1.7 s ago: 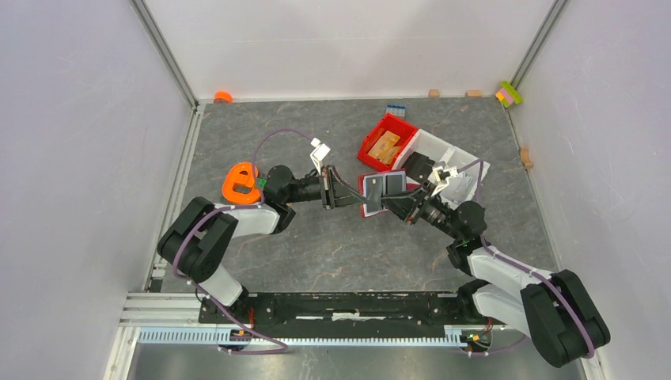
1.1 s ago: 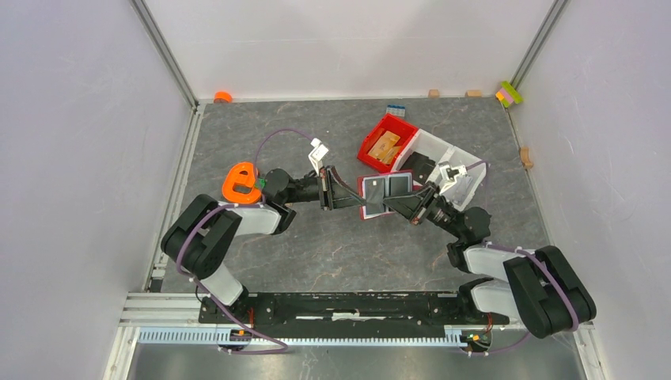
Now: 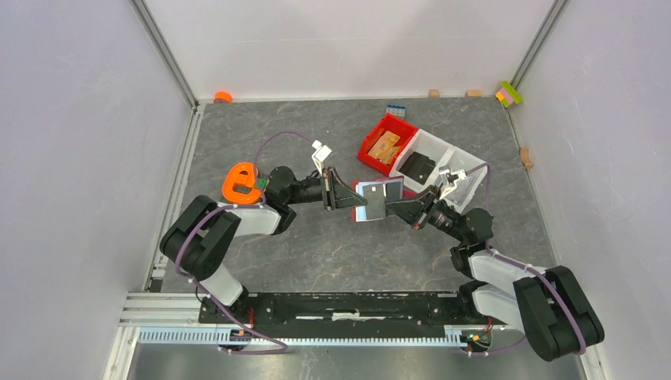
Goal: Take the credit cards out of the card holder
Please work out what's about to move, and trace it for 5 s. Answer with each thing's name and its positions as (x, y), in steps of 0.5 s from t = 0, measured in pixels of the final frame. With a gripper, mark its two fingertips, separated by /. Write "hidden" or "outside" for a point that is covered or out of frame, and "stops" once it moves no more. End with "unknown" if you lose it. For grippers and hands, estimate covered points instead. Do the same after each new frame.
red card holder: (377, 199) (378, 201) (378, 202) (377, 202) (378, 203) (379, 205) (375, 201) (366, 200) (360, 201) stops
black credit card: (375, 202) (375, 203) (375, 205) (376, 205) (377, 206) (377, 208) (385, 202) (397, 195) (409, 190) (412, 178) (416, 166)
robot's right gripper: (385, 203)/(385, 203) (384, 204)/(384, 203) (384, 203)/(384, 203) (387, 202)/(387, 202) (386, 202)/(386, 201) (385, 202)/(385, 202) (393, 196)/(393, 196) (402, 191)/(402, 191) (417, 187)/(417, 187) (430, 161)/(430, 161) (422, 156)/(422, 156)

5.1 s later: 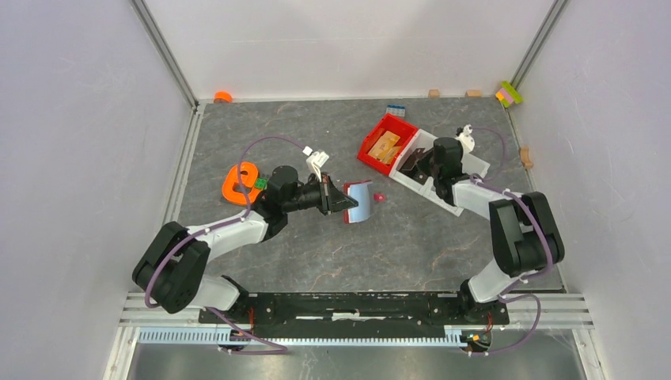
red card holder: (359, 202) (359, 202) (368, 206) (375, 211) (372, 211) (371, 210) (369, 211) (367, 209) (364, 206) (364, 204) (367, 201)
dark grey credit card: hidden hidden hidden (387, 214) (382, 212) (381, 210) (380, 210) (378, 208) (376, 206) (376, 204) (379, 200)
robot's left gripper: (357, 202)/(357, 202) (358, 202)/(358, 202) (380, 210)/(380, 210) (367, 210)/(367, 210) (382, 213)/(382, 213) (358, 208)/(358, 208) (347, 208)/(360, 205) (358, 209)/(361, 209) (358, 210)/(358, 210) (365, 200)/(365, 200) (367, 194)/(367, 194)
robot's right gripper: (421, 155)/(421, 155) (421, 146)/(427, 151) (399, 176)/(416, 179) (392, 202)/(408, 202) (407, 190)/(424, 191) (392, 202)/(408, 201) (388, 206)/(405, 204) (388, 208)/(389, 208) (378, 209)/(400, 208) (382, 207)/(400, 206) (382, 205)/(389, 200)

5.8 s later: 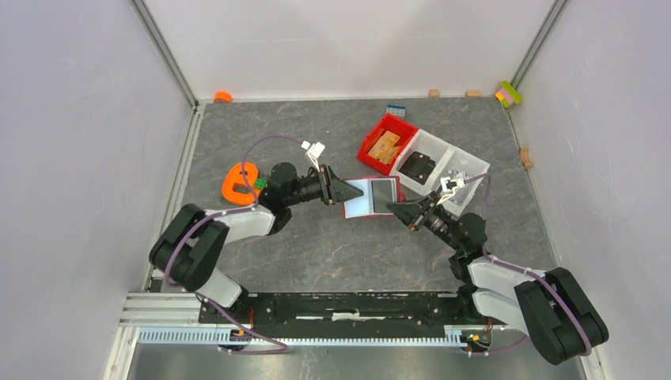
robot's left gripper: (359, 191)/(362, 191) (348, 192)/(354, 193) (365, 206)/(367, 207) (369, 204)/(371, 205) (367, 200)/(369, 201) stops

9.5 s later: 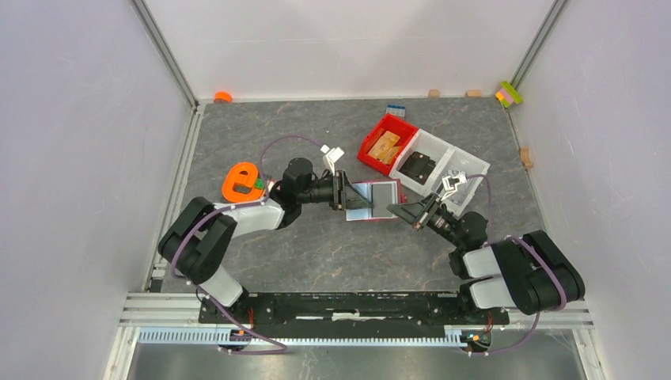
red card holder: (373, 200) (373, 200) (371, 196) (371, 196) (370, 197) (368, 204) (364, 217) stops
dark grey credit card: (384, 199) (384, 199) (383, 195) (383, 195) (381, 197) (377, 203) (372, 214) stops
robot's left gripper: (368, 203)/(371, 203) (374, 205)/(374, 204) (373, 201)/(373, 201) (372, 201)/(372, 201) (371, 202)/(371, 202) (367, 204)/(367, 204) (357, 211)/(358, 210) (334, 216)/(356, 219) (340, 215)/(353, 216) (344, 206)/(351, 207) (342, 206)/(350, 208)
robot's right gripper: (388, 206)/(388, 206) (388, 206)/(388, 206) (386, 203)/(386, 203) (386, 203)/(386, 203) (387, 203)/(387, 203) (384, 208)/(385, 208) (377, 215)/(383, 216) (376, 215)/(383, 215) (374, 218)/(379, 218) (368, 217)/(379, 216) (374, 216)/(375, 216)

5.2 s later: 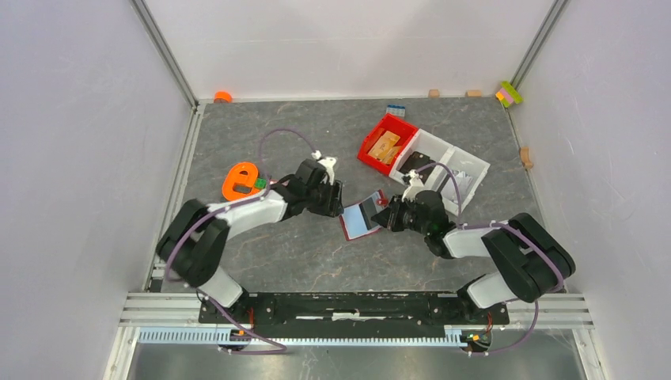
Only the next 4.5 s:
red card holder: (365, 215) (369, 210) (374, 205) (373, 205) (369, 208) (367, 209) (366, 209) (364, 207) (360, 209) (356, 213)
dark grey credit card: (371, 212) (374, 207) (373, 204) (371, 204) (371, 205) (371, 207) (370, 207) (369, 205) (365, 207) (358, 212)
robot's left gripper: (329, 207)/(342, 210) (351, 203)/(359, 208) (359, 209)/(367, 215) (362, 210)/(367, 213) (358, 206)/(363, 210) (362, 213)/(367, 216) (362, 211)/(368, 216) (365, 209)/(367, 210) (363, 208)/(363, 208) (353, 214)/(353, 214)

